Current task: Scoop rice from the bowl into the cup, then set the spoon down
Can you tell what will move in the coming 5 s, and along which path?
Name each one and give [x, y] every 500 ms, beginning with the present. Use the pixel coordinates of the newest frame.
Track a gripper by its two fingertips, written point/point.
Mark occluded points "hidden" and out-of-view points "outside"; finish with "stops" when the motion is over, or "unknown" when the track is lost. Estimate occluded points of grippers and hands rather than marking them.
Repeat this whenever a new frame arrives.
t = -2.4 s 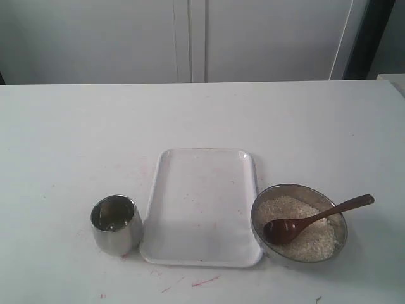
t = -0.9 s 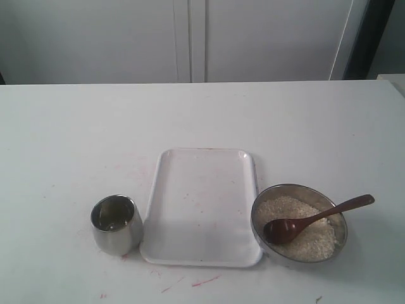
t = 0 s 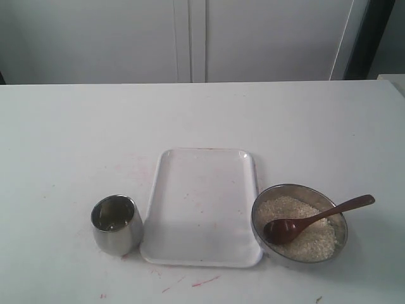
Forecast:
dark brown wooden spoon: [316, 220] [316, 220] [316, 220] [316, 220] [316, 220] [316, 220] [316, 220] [320, 210] [328, 194] [336, 179] [332, 175]
robot's right gripper: outside [388, 192]/[388, 192] [372, 179]/[370, 168] [374, 207]/[362, 178] [367, 218]/[350, 182] [360, 224]/[341, 191] [358, 221]/[344, 197] [357, 221]/[345, 198] [350, 210]/[344, 199] [386, 200]/[389, 188] [370, 262]/[381, 253]

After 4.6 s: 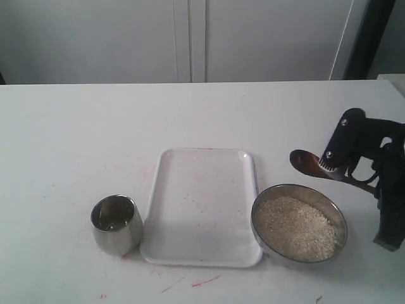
dark brown wooden spoon: [337, 175] [330, 174] [323, 173] [335, 193] hidden hidden hidden [314, 227] [304, 211] [287, 186] [270, 160]
robot's right gripper: [386, 206]/[391, 194] [387, 251]/[398, 243] [382, 170]/[385, 156] outside [395, 198]/[392, 184] [383, 211]/[381, 198] [372, 239]/[371, 225] [373, 254]/[374, 241] [371, 252]/[376, 240] [378, 250]/[384, 238] [296, 190]/[303, 179]

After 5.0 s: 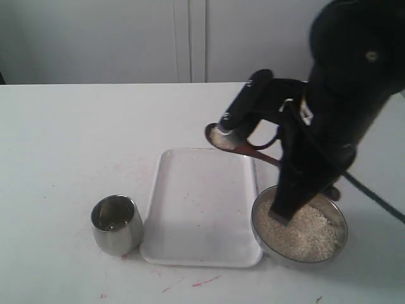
dark brown wooden spoon: [270, 160] [188, 199] hidden hidden hidden hidden hidden hidden [151, 168] [147, 164] [151, 166]
robot's right gripper: [296, 190]/[303, 179] [200, 229]/[205, 216] [189, 218]/[191, 205] [192, 191]/[191, 178] [194, 179]/[191, 167] [194, 165]/[189, 154] [190, 158]/[184, 147] [187, 144]/[180, 134] [176, 149]/[168, 140] [168, 143]/[160, 133] [171, 146]/[164, 135]

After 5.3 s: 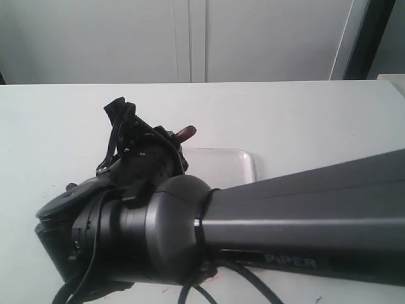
dark brown wooden spoon: [153, 167] [168, 155] hidden hidden [198, 202] [199, 203] [199, 205] [197, 210] stops
robot's right gripper: [179, 149]/[172, 139] [191, 145]/[188, 133] [244, 222]/[255, 216] [216, 208]/[228, 207] [195, 227]/[206, 226] [198, 225]/[209, 224] [199, 227]/[210, 226] [194, 226]/[211, 225] [222, 184]/[222, 184] [309, 210]/[310, 209] outside

